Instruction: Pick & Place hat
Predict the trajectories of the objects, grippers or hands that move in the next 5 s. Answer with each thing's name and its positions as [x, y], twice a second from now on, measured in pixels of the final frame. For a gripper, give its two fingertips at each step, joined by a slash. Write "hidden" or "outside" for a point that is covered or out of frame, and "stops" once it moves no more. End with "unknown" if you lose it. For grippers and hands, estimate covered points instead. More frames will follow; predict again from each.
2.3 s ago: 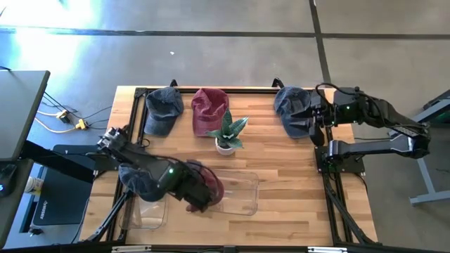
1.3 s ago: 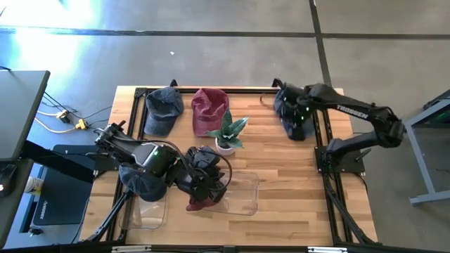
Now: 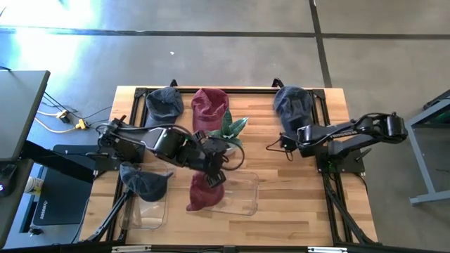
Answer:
blue denim cap: [293, 112] [291, 109] [290, 110] [295, 136] [297, 176] [297, 177] [291, 169] [285, 162] [284, 165] [283, 169] [278, 166]
robot's left gripper: [221, 156]/[224, 161] [226, 158]/[229, 163] [228, 159]/[231, 164] [229, 157]/[231, 163] [231, 151]/[233, 157] [230, 156]/[232, 162] [233, 153]/[235, 158] [234, 153]/[236, 159] [234, 154]/[236, 160] [234, 157]/[235, 163] [235, 157]/[236, 163]
robot's right gripper: [300, 138]/[296, 127] [297, 127]/[292, 118] [292, 117]/[291, 116] [295, 121]/[295, 121] [293, 158]/[293, 158] [284, 159]/[284, 158] [272, 140]/[269, 134] [286, 138]/[283, 129] [298, 179]/[293, 170] [290, 185]/[289, 182] [278, 173]/[278, 172]

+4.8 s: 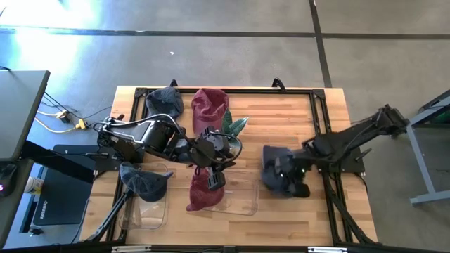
blue denim cap: [283, 171] [271, 160] [271, 151] [271, 148] [272, 149] [273, 149] stops
robot's left gripper: [235, 157]/[236, 163] [236, 157]/[238, 163] [236, 157]/[238, 163] [238, 157]/[240, 163] [250, 156]/[252, 161] [269, 159]/[272, 163] [275, 162]/[279, 165] [276, 159]/[277, 159] [266, 161]/[266, 161] [251, 161]/[251, 161] [274, 161]/[274, 161]
robot's right gripper: [284, 186]/[284, 185] [271, 162]/[271, 160] [270, 150]/[270, 148] [271, 145]/[273, 137] [279, 161]/[279, 161] [284, 161]/[285, 161] [287, 157]/[287, 157] [291, 156]/[291, 156] [287, 161]/[287, 161] stops

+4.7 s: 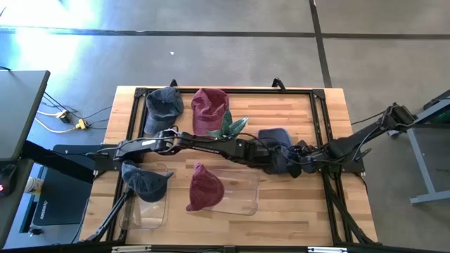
robot's left gripper: [261, 162]/[261, 162] [269, 159]/[269, 159] [255, 162]/[255, 162] [272, 163]/[272, 163] [273, 165]/[273, 165] [268, 168]/[268, 168] [269, 173]/[269, 173] [266, 174]/[266, 174] [268, 167]/[268, 167] [273, 168]/[273, 168] [277, 172]/[277, 172]

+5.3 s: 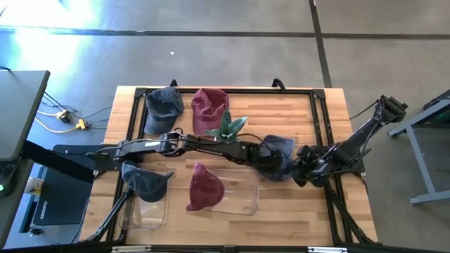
robot's left gripper: [273, 169]/[273, 169] [264, 169]/[264, 169] [274, 162]/[276, 163] [257, 157]/[266, 161] [258, 159]/[267, 162] [261, 160]/[270, 162] [265, 162]/[266, 162] [273, 166]/[273, 166] [264, 154]/[264, 154] [265, 159]/[265, 159] [262, 165]/[262, 165]
robot's right gripper: [291, 165]/[291, 165] [294, 163]/[297, 160] [294, 167]/[297, 162] [288, 178]/[290, 169] [288, 178]/[289, 169] [288, 178]/[289, 170] [281, 169]/[281, 169] [282, 167]/[282, 167] [289, 161]/[289, 161] [278, 169]/[278, 169] [280, 169]/[280, 169]

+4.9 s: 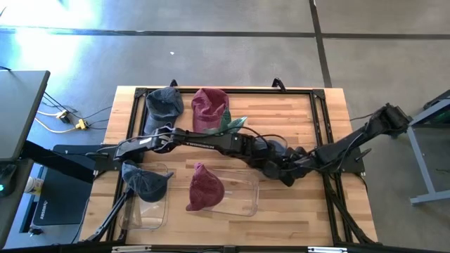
maroon cap: [206, 188] [206, 188] [206, 188] [206, 188] [206, 188] [206, 189] [205, 189] [208, 197] [213, 211] [217, 222] [217, 222]
clear plastic bin: [227, 193] [227, 193] [227, 193] [227, 193] [227, 193] [227, 194] [227, 195] [229, 199] [233, 206] [237, 212] [237, 212]
robot's left gripper: [264, 164]/[264, 164] [251, 160]/[255, 162] [267, 161]/[268, 162] [267, 163]/[267, 163] [275, 172]/[275, 172] [271, 173]/[271, 173] [259, 160]/[259, 160] [283, 178]/[283, 180] [281, 174]/[279, 185] [281, 171]/[279, 181] [284, 166]/[288, 177]
robot's right gripper: [280, 168]/[280, 168] [278, 168]/[278, 168] [280, 161]/[280, 161] [289, 162]/[290, 162] [290, 167]/[290, 167] [299, 156]/[299, 156] [299, 153]/[299, 153] [298, 153]/[298, 153] [298, 151]/[298, 151] [298, 148]/[298, 147] [298, 147]/[298, 147]

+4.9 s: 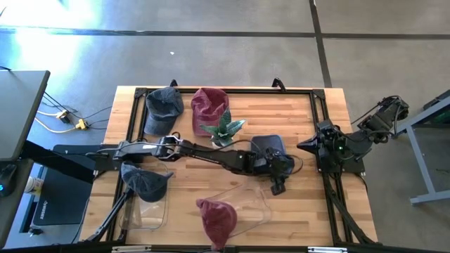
maroon cap: [217, 222] [217, 222] [217, 222] [217, 222] [216, 222] [215, 223] [217, 221] [218, 220] [216, 209] [211, 193] [209, 194]
clear plastic bin: [237, 212] [237, 212] [237, 212] [236, 212] [235, 212] [234, 213] [234, 214] [235, 214] [230, 206] [225, 194] [223, 196]
robot's left gripper: [286, 167]/[290, 177] [278, 161]/[282, 171] [274, 153]/[278, 162] [286, 163]/[287, 174] [280, 169]/[279, 179] [259, 176]/[264, 186] [229, 190]/[235, 198] [229, 189]/[233, 194] [231, 186]/[231, 186] [231, 174]/[231, 174] [236, 174]/[236, 180]

